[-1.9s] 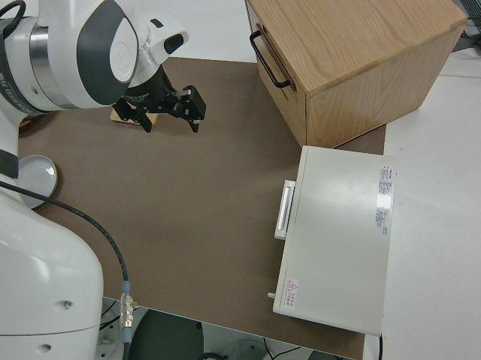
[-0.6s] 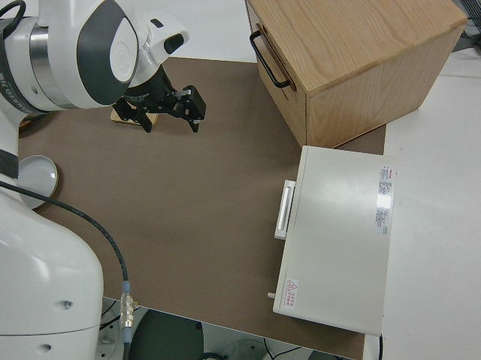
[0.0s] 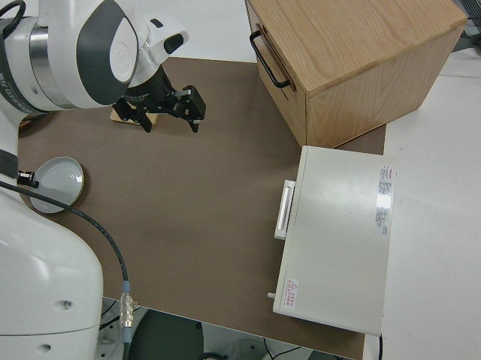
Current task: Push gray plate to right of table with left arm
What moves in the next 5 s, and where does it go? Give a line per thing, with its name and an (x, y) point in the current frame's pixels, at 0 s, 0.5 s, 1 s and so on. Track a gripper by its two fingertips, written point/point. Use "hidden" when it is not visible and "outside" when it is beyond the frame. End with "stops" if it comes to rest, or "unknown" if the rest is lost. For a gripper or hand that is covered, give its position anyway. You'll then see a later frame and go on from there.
gray plate: (56, 184) (86, 188) (116, 192) (140, 197) (159, 203) (178, 209) (185, 211) stops
left gripper: (38, 185)/(35, 187) (66, 190)/(63, 192) (95, 195)/(92, 197) (117, 201)/(114, 203) (135, 208)/(132, 210) (154, 215)/(150, 217) (160, 213)/(148, 215) (159, 205)/(136, 210) (137, 191)/(109, 196) (104, 175)/(75, 178) outside

